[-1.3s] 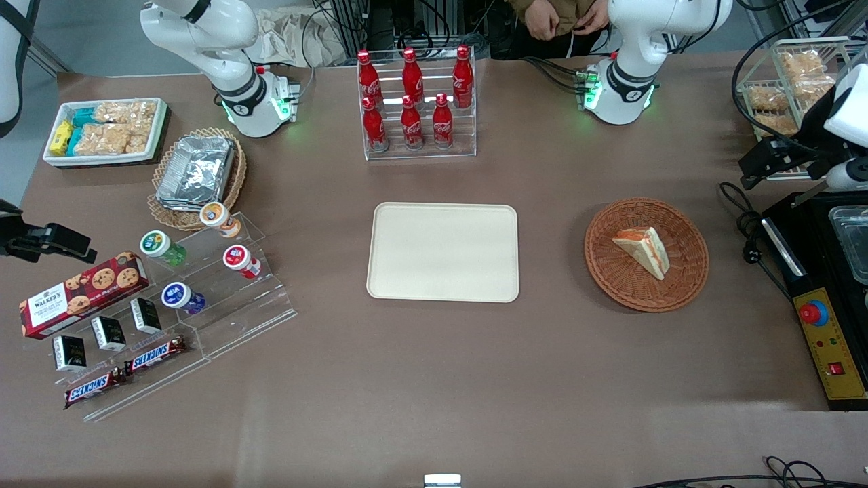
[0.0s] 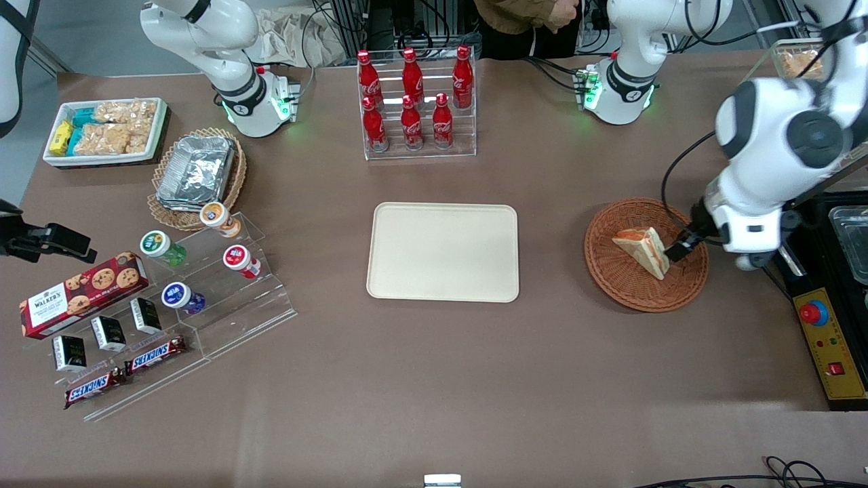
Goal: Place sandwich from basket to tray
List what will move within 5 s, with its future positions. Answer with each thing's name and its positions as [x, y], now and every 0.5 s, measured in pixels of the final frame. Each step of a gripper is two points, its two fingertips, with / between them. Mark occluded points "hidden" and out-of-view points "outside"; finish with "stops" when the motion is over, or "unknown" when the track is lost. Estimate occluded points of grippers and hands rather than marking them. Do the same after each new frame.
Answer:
wrapped triangular sandwich: [644, 251] [644, 251] [644, 251] [646, 248] [640, 238] [586, 225] [520, 237] [499, 247] [497, 254] stops
right gripper: [671, 259]/[678, 249] [653, 260]/[664, 249] [641, 260]/[654, 248] [643, 256]/[657, 244] [633, 241]/[650, 230] [575, 219]/[596, 212] [509, 228]/[532, 227] [488, 240]/[511, 242] [486, 249]/[509, 251] [483, 254]/[509, 256] [480, 259]/[511, 263]

